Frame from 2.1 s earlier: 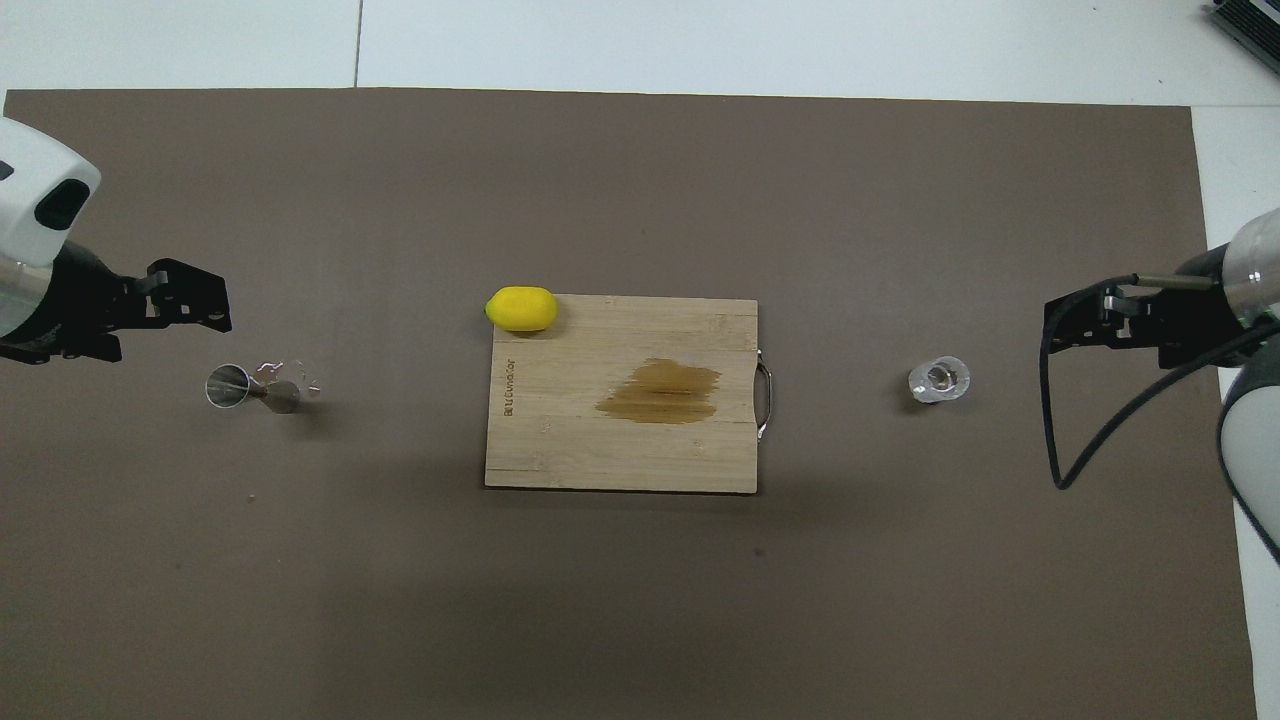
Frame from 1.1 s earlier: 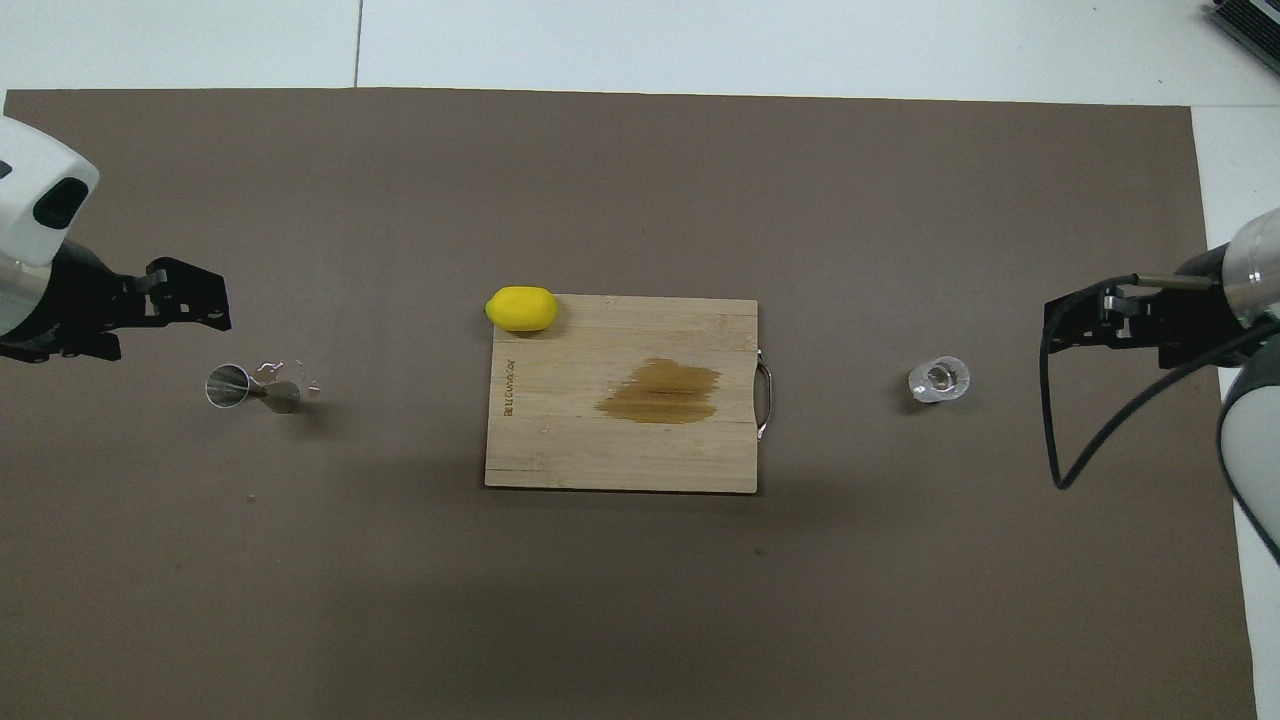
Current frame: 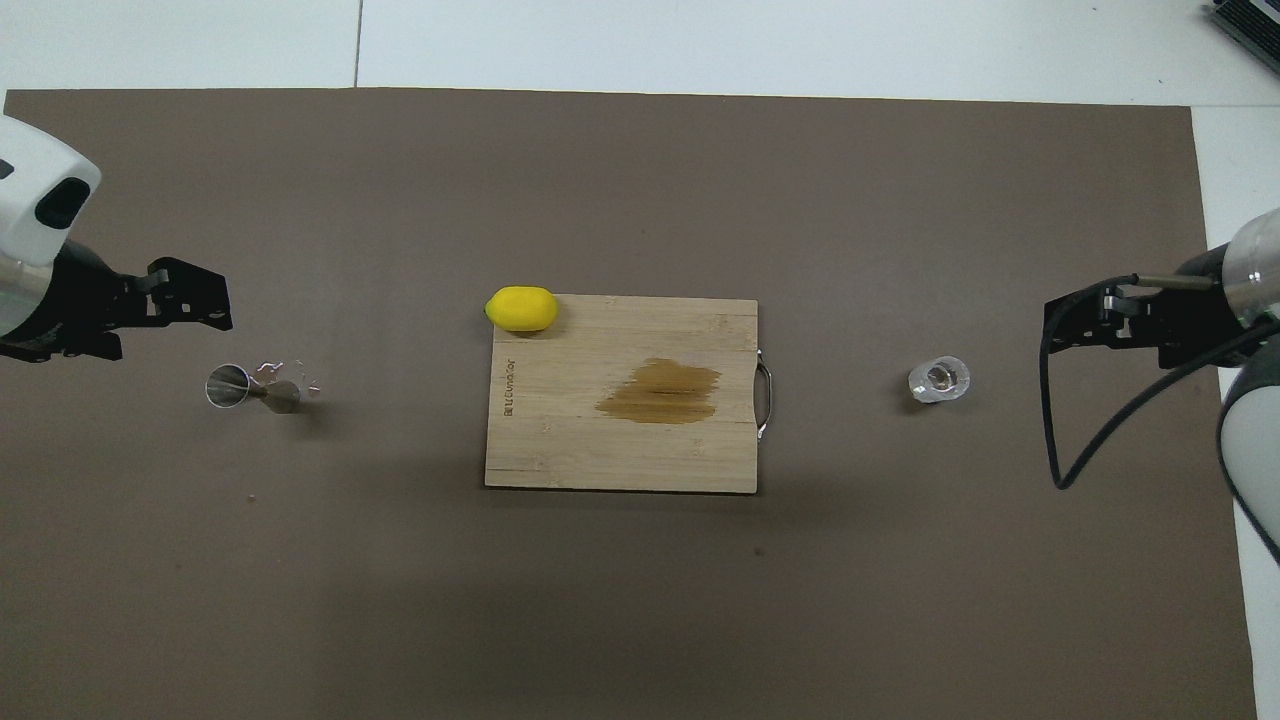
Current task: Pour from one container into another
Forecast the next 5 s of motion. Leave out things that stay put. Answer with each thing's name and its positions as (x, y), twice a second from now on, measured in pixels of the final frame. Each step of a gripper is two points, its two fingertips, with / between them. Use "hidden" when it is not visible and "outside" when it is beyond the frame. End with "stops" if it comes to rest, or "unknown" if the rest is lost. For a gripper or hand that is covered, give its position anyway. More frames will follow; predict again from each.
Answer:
robot's left gripper: (219, 316)/(116, 345) (225, 309)/(122, 337) (234, 301)/(142, 330) (237, 314)/(154, 345) (245, 307)/(169, 338) (246, 305)/(170, 336) (277, 323)/(200, 350) (305, 341)/(226, 364) (259, 337)/(190, 341) (235, 359)/(183, 336) (241, 364)/(210, 330)

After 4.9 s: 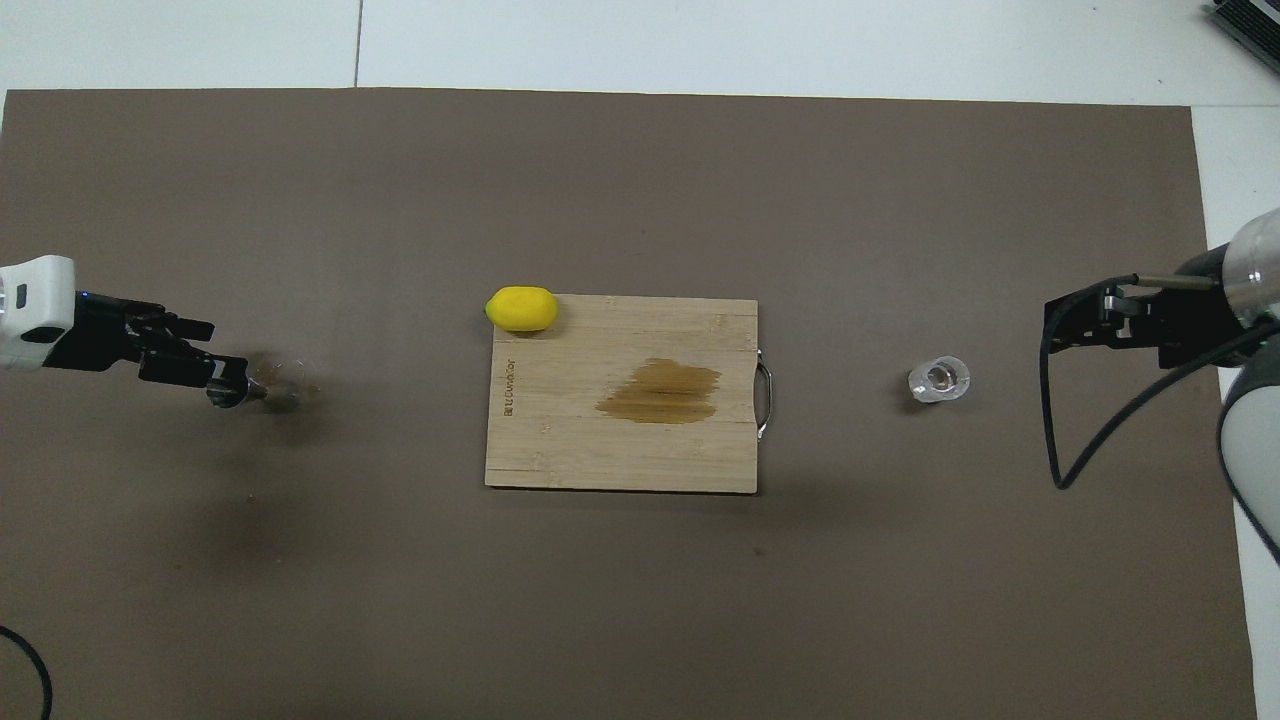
robot's left gripper: (240, 364)/(208, 331) (251, 351)/(223, 320) (240, 382)/(232, 348) (218, 397)/(219, 350) (233, 426)/(241, 357) (229, 430)/(234, 358) (237, 433)/(236, 357) (240, 439)/(234, 361) (227, 436)/(217, 360) stops

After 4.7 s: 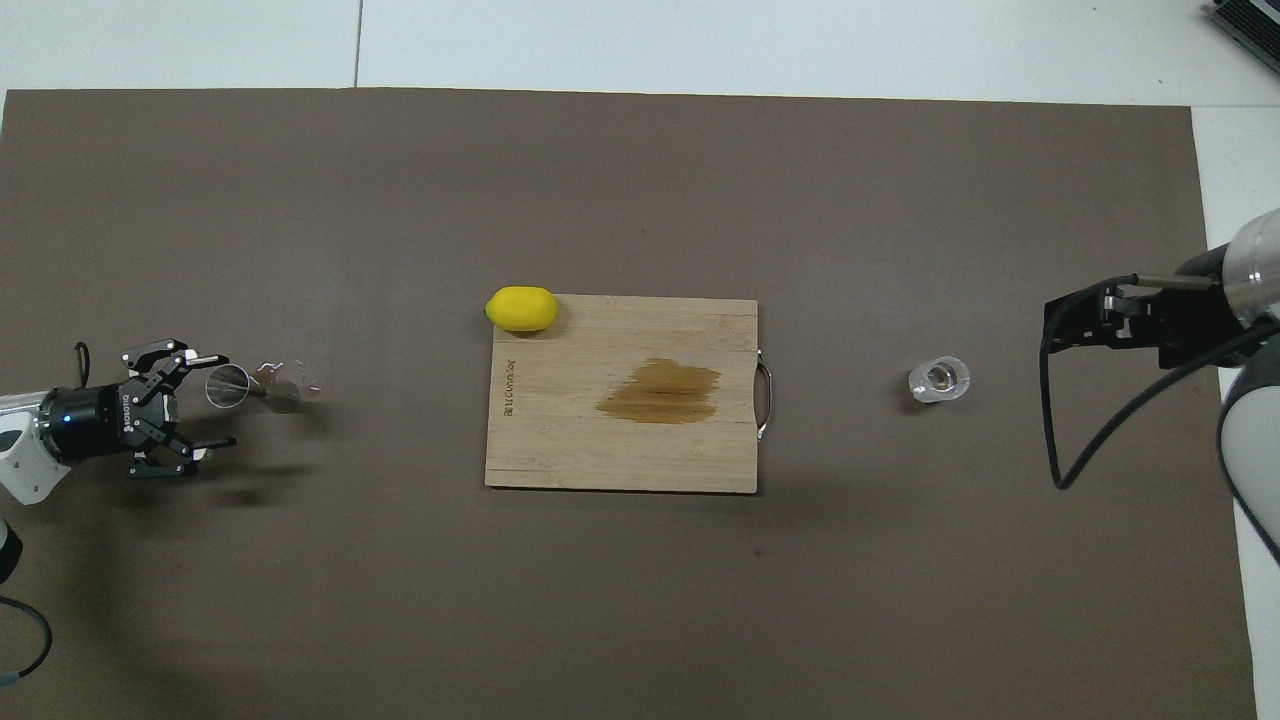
metal jigger: (234, 386) (234, 386) (234, 386) (234, 388) (236, 396) (244, 389) (309, 372) (388, 357) (447, 348) (549, 334) (596, 332)
robot's left gripper: (228, 436)/(222, 361) (232, 439)/(229, 363) (239, 435)/(237, 364) (240, 430)/(238, 369) (242, 416)/(241, 376) (247, 410)/(249, 370) (326, 390)/(330, 350) (390, 378)/(396, 339) (483, 362)/(486, 324) (569, 346)/(567, 311) (624, 352)/(619, 317)

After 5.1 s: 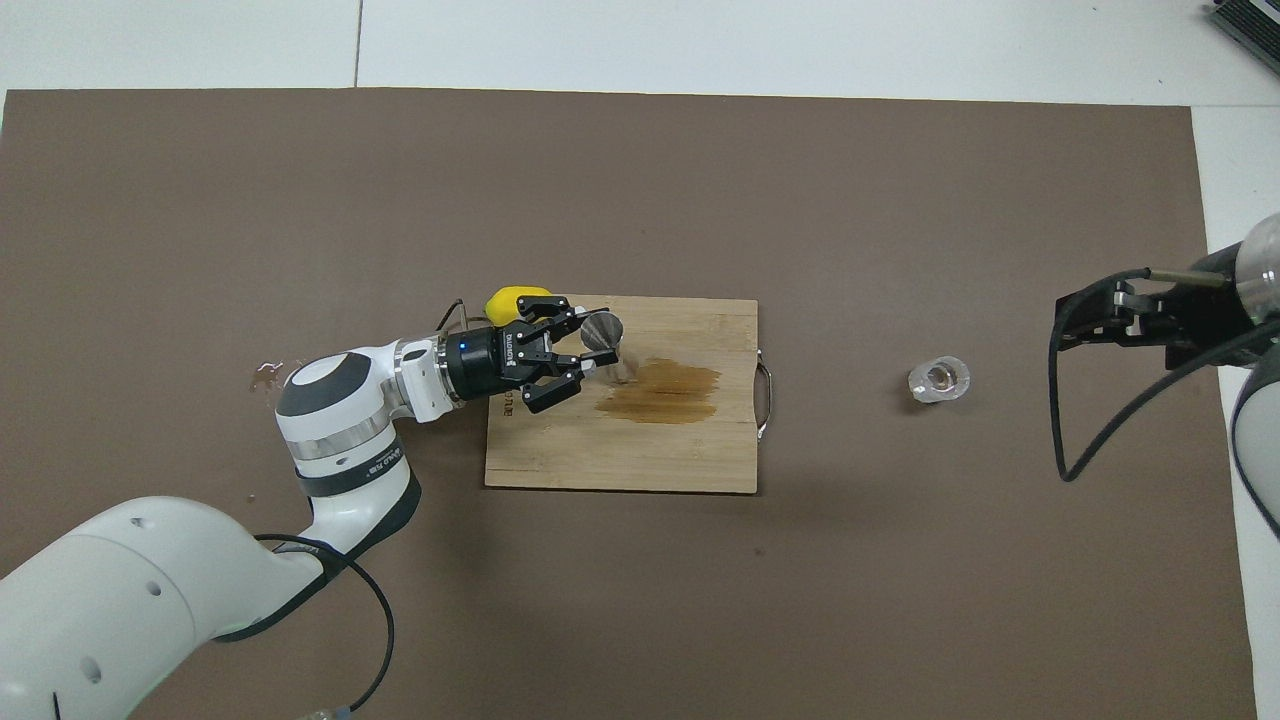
metal jigger: (600, 332) (636, 346) (673, 360) (678, 362) (672, 373) stops
small clear glass: (938, 380) (938, 380) (938, 380) (938, 380) (938, 380) (938, 380) (938, 380) (934, 373) (871, 350) (791, 343) (741, 353)
robot's left gripper: (632, 356)/(627, 321) (668, 368)/(661, 331) (688, 376)/(680, 339) (690, 378)/(682, 340) (677, 399)/(661, 329) (635, 399)/(620, 329) (523, 416)/(518, 341) (375, 445)/(385, 369) (247, 438)/(273, 361) (107, 430)/(151, 348) (33, 434)/(94, 352)
robot's right gripper: (1171, 357)/(1066, 333) (1129, 380)/(1057, 318) (1077, 396)/(1050, 311) (1031, 400)/(1022, 323) (990, 409)/(981, 339) (959, 407)/(950, 339) (937, 404)/(927, 342) (925, 393)/(919, 357) (868, 372)/(863, 332) (768, 363)/(765, 322) (739, 379)/(731, 338)

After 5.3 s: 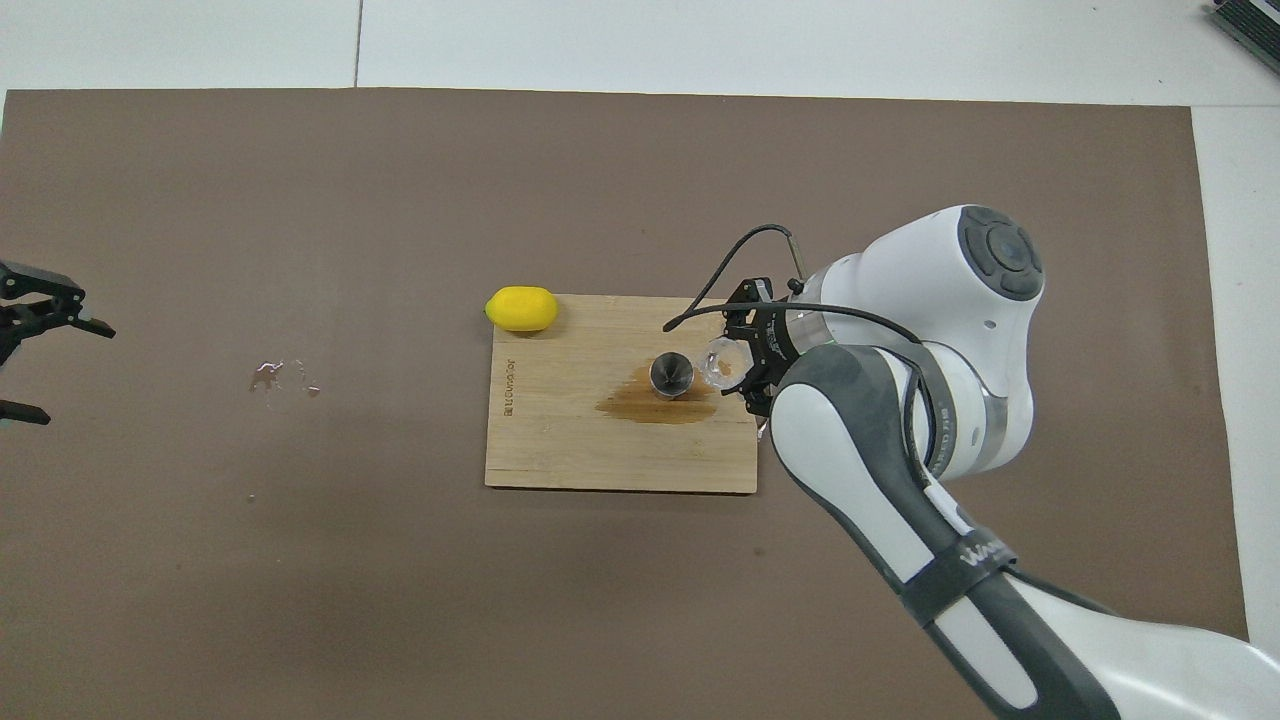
small clear glass: (726, 362) (712, 368) (702, 370) (698, 370) (696, 368) (694, 366) (694, 366) (695, 365) (722, 350) (806, 321) (894, 323)
robot's left gripper: (50, 398)/(110, 319) (106, 379)/(149, 293) (131, 379)/(146, 285) (140, 366)/(98, 289) (160, 336)/(70, 308) (148, 332)/(55, 315) (151, 328)/(55, 321) (169, 330)/(74, 324) (149, 330)/(51, 325) stops
robot's right gripper: (726, 388)/(715, 347) (732, 380)/(719, 339) (721, 382)/(705, 342) (723, 382)/(702, 344) (728, 376)/(706, 340) (725, 372)/(701, 336) (723, 371)/(700, 335) (721, 373)/(701, 335) (738, 361)/(727, 320) (807, 341)/(804, 301) (893, 350)/(890, 311)

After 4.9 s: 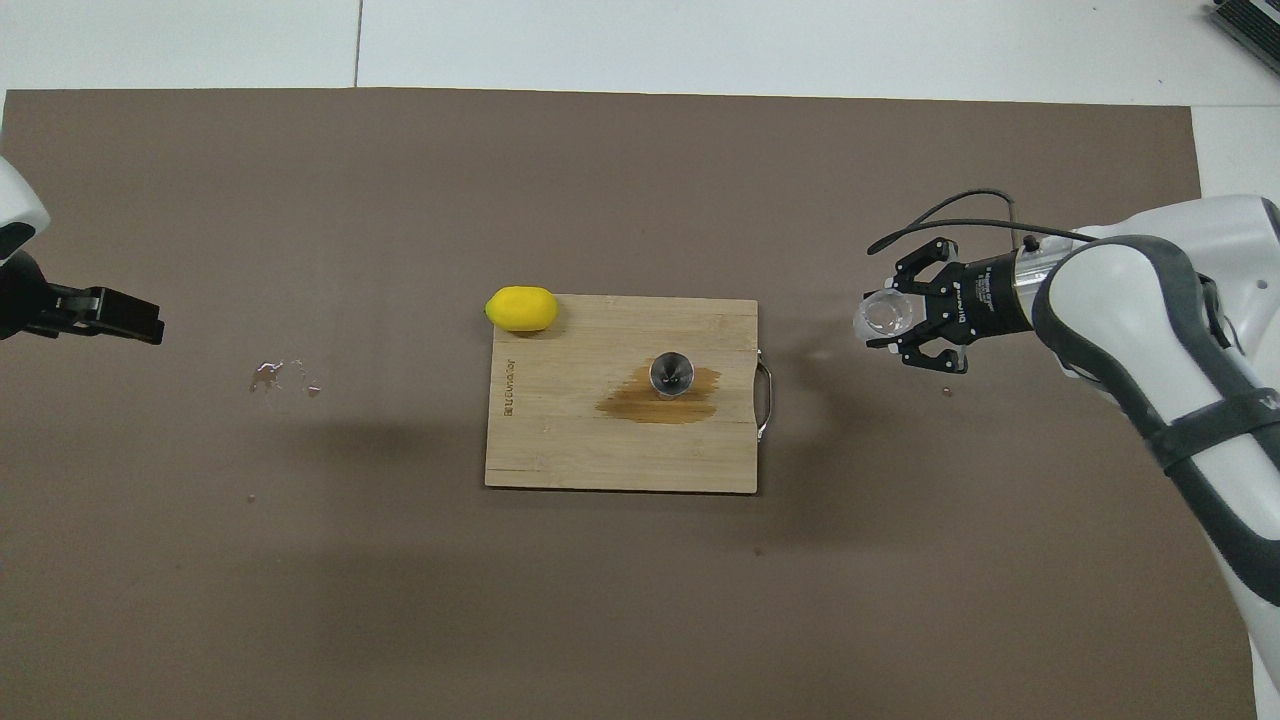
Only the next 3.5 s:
small clear glass: (884, 316) (925, 345) (936, 348) stops
robot's right gripper: (882, 345)/(879, 305) (917, 366)/(912, 329) (932, 370)/(926, 332) (970, 376)/(963, 305) (1007, 370)/(978, 297) (984, 373)/(909, 333) (1083, 329)/(986, 307) (1126, 345)/(1022, 322)

